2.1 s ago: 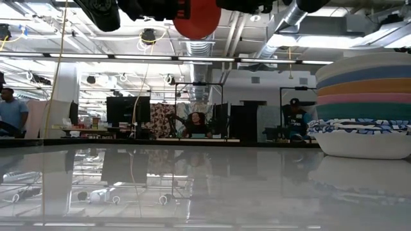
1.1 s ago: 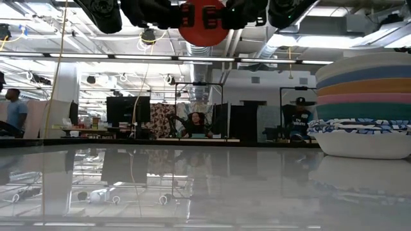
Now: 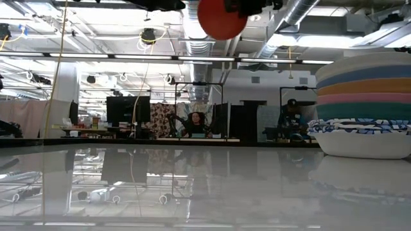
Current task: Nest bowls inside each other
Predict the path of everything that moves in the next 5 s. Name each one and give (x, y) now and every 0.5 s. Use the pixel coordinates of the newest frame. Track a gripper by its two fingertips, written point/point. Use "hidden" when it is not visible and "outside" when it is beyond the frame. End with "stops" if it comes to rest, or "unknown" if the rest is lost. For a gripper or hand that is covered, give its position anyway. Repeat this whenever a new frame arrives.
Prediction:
red bowl: (222, 15) (259, 21) (296, 24) (334, 28) (358, 33) (361, 47) (364, 62) (369, 69) stops
robot's left gripper: (177, 7)/(184, 8) (179, 31)/(184, 33) (183, 35)/(184, 34) (180, 39)/(179, 37) (180, 38)/(179, 35) (178, 41)/(176, 38) (177, 43)/(176, 39) (175, 46)/(173, 43) (175, 44)/(173, 40) outside outside
robot's right gripper: (238, 12)/(238, 12) (269, 27)/(269, 27) (307, 37)/(307, 37) (346, 48)/(346, 48) (378, 55)/(378, 56) (375, 67)/(375, 67) (377, 73)/(379, 74) (377, 70)/(385, 74) (380, 62)/(391, 69) (344, 25)/(348, 36) outside

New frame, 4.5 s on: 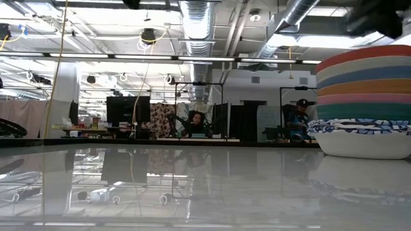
robot's left gripper: outside outside outside outside outside outside outside outside (67, 8)/outside (46, 12)/outside (64, 26)/(24, 12)
robot's right gripper: (344, 25)/(348, 36) outside outside outside outside outside outside outside outside outside/(389, 6) outside

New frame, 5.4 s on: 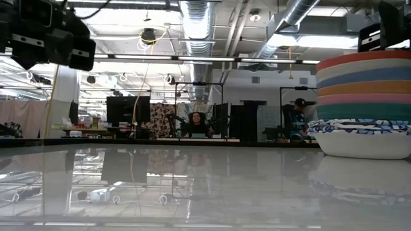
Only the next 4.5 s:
robot's left gripper: (51, 29)/(8, 13) (120, 74)/(112, 63) (113, 64)/(106, 52) (114, 69)/(108, 57) (112, 76)/(107, 64) stops
robot's right gripper: outside outside/(388, 14) outside/(389, 23) stops

